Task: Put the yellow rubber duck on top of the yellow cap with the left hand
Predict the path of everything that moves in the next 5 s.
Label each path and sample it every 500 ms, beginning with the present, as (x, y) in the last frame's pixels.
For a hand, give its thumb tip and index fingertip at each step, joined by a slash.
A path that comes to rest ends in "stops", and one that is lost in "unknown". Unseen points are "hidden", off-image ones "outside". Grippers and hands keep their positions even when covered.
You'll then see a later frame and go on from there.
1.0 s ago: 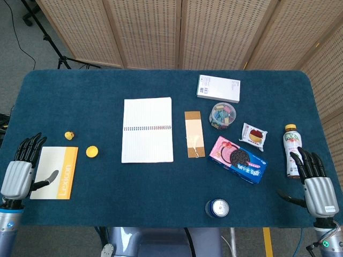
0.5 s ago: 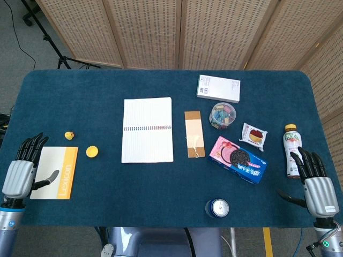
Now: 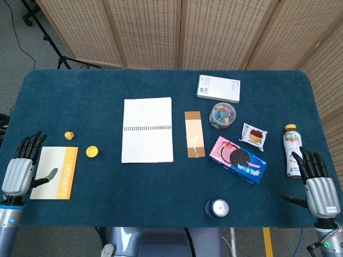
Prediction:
yellow rubber duck: (69, 135) (69, 135) (69, 135) (69, 135) (69, 135) (69, 135) (69, 135) (69, 136) (69, 138) (69, 135) (78, 134)
left hand: (57, 169)/(46, 135) (57, 158)/(57, 134) (54, 144)/(56, 127) (57, 142)/(60, 127) (62, 141)/(65, 128) (65, 141)/(68, 129) (67, 141)/(69, 130) (68, 141)/(70, 132) (68, 142)/(70, 133) (67, 139)/(69, 131) (76, 138)/(79, 130)

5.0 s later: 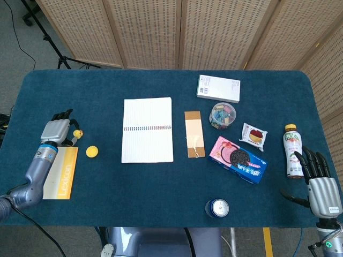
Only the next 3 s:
yellow rubber duck: (78, 134) (92, 140) (91, 146) (91, 149) stops
left hand: (76, 138)/(79, 130) (89, 145)/(93, 136) (89, 150)/(92, 142) (89, 153)/(93, 145) (89, 155)/(92, 143) (85, 151)/(85, 125) (68, 155)/(62, 123)

